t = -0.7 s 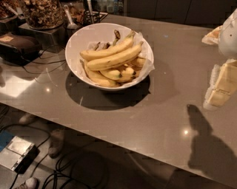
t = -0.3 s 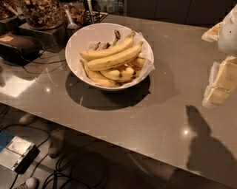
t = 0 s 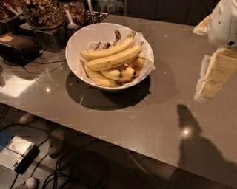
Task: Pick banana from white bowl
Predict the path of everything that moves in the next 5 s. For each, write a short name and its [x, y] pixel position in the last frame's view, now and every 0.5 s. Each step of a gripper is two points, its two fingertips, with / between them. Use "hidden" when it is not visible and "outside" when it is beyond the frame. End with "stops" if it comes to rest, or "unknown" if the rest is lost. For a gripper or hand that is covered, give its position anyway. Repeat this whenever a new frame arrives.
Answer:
robot gripper: [200, 100]/[194, 32] [180, 97]/[169, 33] [164, 95]/[152, 34] [150, 92]/[139, 33] [137, 90]/[127, 32] [133, 81]/[125, 31] [129, 72]/[123, 30] [126, 66]/[121, 31] [124, 66]/[119, 36] [122, 67]/[117, 39] [121, 69]/[116, 43]

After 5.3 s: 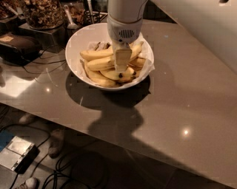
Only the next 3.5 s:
yellow banana: [116, 60] [115, 60] [116, 60] [118, 59] [120, 58] [123, 60] [129, 65] [133, 69]
robot gripper: [120, 70]/[116, 45] [121, 71]/[116, 49] [121, 68]/[118, 54] [122, 68]/[120, 53] [123, 68]/[121, 53] [125, 71]/[123, 54] [131, 78]/[130, 59] [136, 83]/[136, 62]

